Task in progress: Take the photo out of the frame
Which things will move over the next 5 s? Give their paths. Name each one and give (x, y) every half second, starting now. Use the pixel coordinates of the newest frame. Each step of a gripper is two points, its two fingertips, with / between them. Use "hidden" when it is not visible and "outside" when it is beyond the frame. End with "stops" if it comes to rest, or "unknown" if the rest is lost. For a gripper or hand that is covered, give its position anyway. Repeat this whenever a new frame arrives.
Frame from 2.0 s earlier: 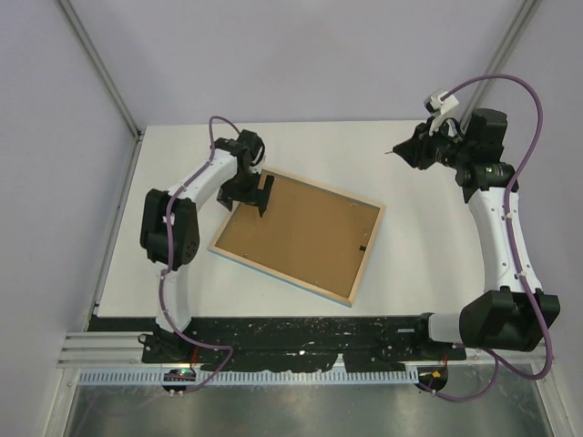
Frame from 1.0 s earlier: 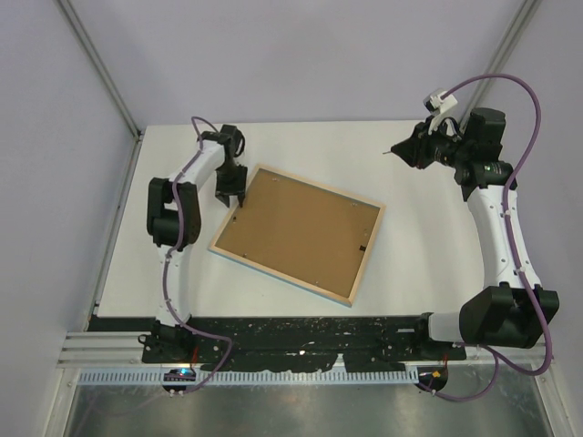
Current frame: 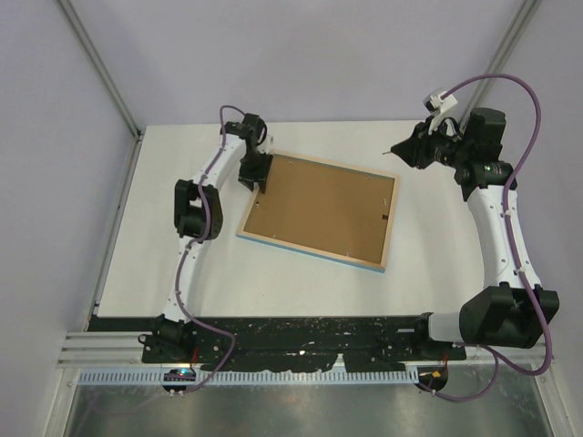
wooden picture frame: (322, 208) (322, 208) (322, 208) (323, 209) (322, 219) (318, 229) (318, 229) (318, 229) (319, 228) (328, 220) (337, 211)
thin clear-handled screwdriver: (403, 150) (408, 149) (412, 149) (414, 148) (414, 150) (405, 155) (358, 173) (352, 175) (352, 174) (353, 173) (344, 184)
robot's left gripper: (254, 190)/(264, 191) (254, 169)/(272, 177) (336, 205)/(347, 230) (348, 230)/(354, 257) (345, 248)/(347, 275) (306, 231)/(312, 258) (243, 193)/(264, 210) (232, 230)/(255, 245) (228, 237)/(252, 251) (237, 224)/(261, 237) (242, 196)/(268, 206)
robot's right gripper: (394, 148)/(397, 146) (394, 149)/(397, 147) (402, 146)/(407, 143) (405, 146)/(410, 143) (405, 148)/(409, 146) (396, 154)/(400, 151) (350, 175)/(352, 171) (342, 178)/(344, 174) stops

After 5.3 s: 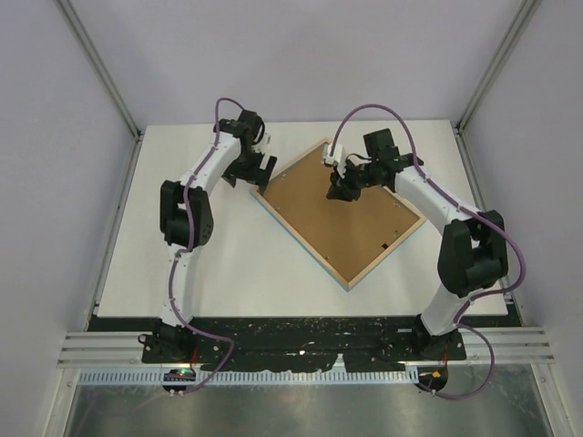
thin clear-handled screwdriver: (338, 192) (311, 194) (293, 195) (285, 195) stops
robot's right gripper: (327, 197)/(328, 192) (302, 200)/(302, 196) (278, 201)/(278, 197) (276, 201)/(277, 197) (275, 204)/(276, 200) (276, 205)/(277, 201) (276, 205)/(277, 201) (277, 205)/(278, 202) (278, 207)/(279, 204) (275, 199)/(276, 195) (275, 200)/(276, 196)

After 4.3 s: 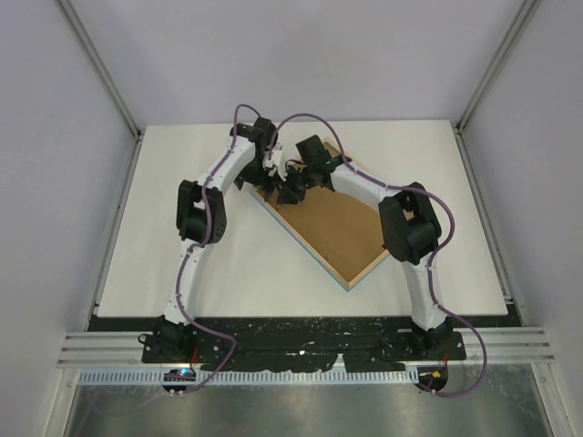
robot's right gripper: (277, 203)/(278, 199) (275, 198)/(276, 194) (276, 205)/(277, 201) (278, 206)/(279, 202) (281, 207)/(281, 204) (284, 211)/(285, 207) (286, 214)/(287, 210) (282, 200)/(283, 196) (282, 204)/(283, 200) (283, 208)/(284, 205) (283, 209)/(284, 205)

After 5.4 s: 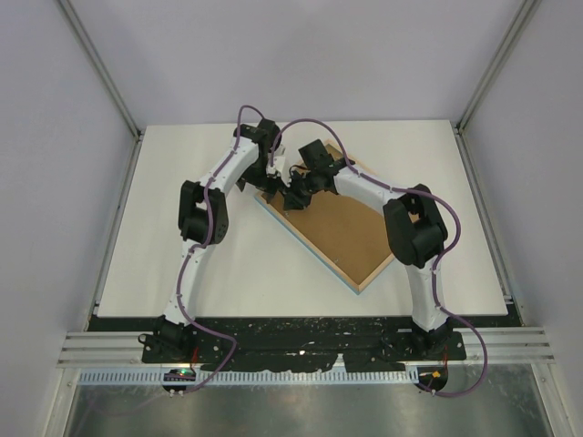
thin clear-handled screwdriver: (292, 202) (298, 203) (319, 206) (341, 219) (342, 225) (343, 231) (343, 236) (343, 242) (344, 245) stops
robot's left gripper: (243, 190)/(268, 201) (243, 191)/(268, 201) (247, 194)/(271, 206) (272, 200)/(291, 220) (280, 203)/(298, 224) (283, 214)/(301, 233) stops
robot's right gripper: (285, 209)/(285, 205) (286, 212)/(287, 208) (318, 210)/(318, 206) (332, 225)/(333, 221) (333, 234)/(334, 231) (336, 235)/(337, 231) (336, 236)/(337, 233) (335, 250)/(335, 246) (334, 253)/(335, 250) (335, 255)/(336, 251) (339, 256)/(339, 252)

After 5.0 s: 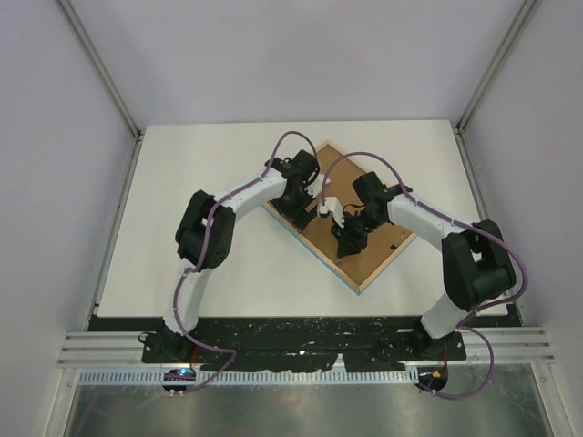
wooden picture frame: (343, 212) (343, 212) (343, 212) (343, 212) (343, 212) (343, 212) (343, 213) (343, 213) (338, 212) (326, 208) (315, 209)
thin clear-handled screwdriver: (346, 249) (350, 246) (367, 230) (402, 206) (415, 200) (415, 200) (415, 199) (413, 196) (404, 184) (379, 168) (356, 164)
robot's left gripper: (284, 214)/(302, 232) (283, 214)/(302, 232) (274, 202)/(295, 219) (250, 165)/(271, 185) (244, 169)/(262, 190) (248, 174)/(265, 196) (254, 178)/(270, 200) (251, 182)/(267, 205) (249, 195)/(265, 218) (241, 210)/(258, 232) (233, 224)/(251, 246)
robot's right gripper: (339, 256)/(339, 252) (341, 257)/(341, 253) (356, 235)/(357, 231) (393, 209)/(397, 206) (411, 205)/(415, 203) (411, 206)/(415, 204) (411, 206)/(415, 203) (412, 202)/(415, 199) (405, 189)/(408, 186) (380, 172)/(383, 169) (354, 166)/(357, 162)

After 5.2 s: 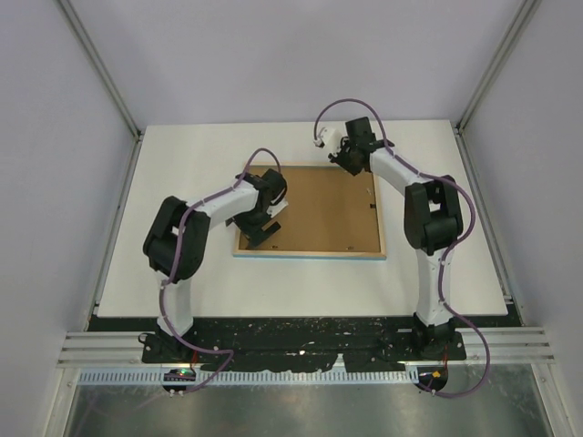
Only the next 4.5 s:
thin clear-handled screwdriver: (346, 164) (379, 158) (419, 210) (427, 222) (422, 223) stops
robot's left gripper: (229, 225)/(247, 247) (224, 216)/(245, 236) (218, 205)/(241, 225) (218, 206)/(241, 226) (218, 206)/(241, 226) (218, 206)/(241, 226) (217, 204)/(241, 224) (201, 190)/(227, 213) (195, 183)/(223, 206) (242, 173)/(264, 199)
robot's right gripper: (347, 169)/(349, 165) (377, 165)/(380, 161) (426, 226)/(428, 224) (421, 226)/(424, 225) (417, 223)/(421, 223) (414, 222)/(422, 222) (413, 205)/(423, 203) (389, 196)/(398, 189) (371, 207)/(386, 197) (374, 206)/(390, 200)

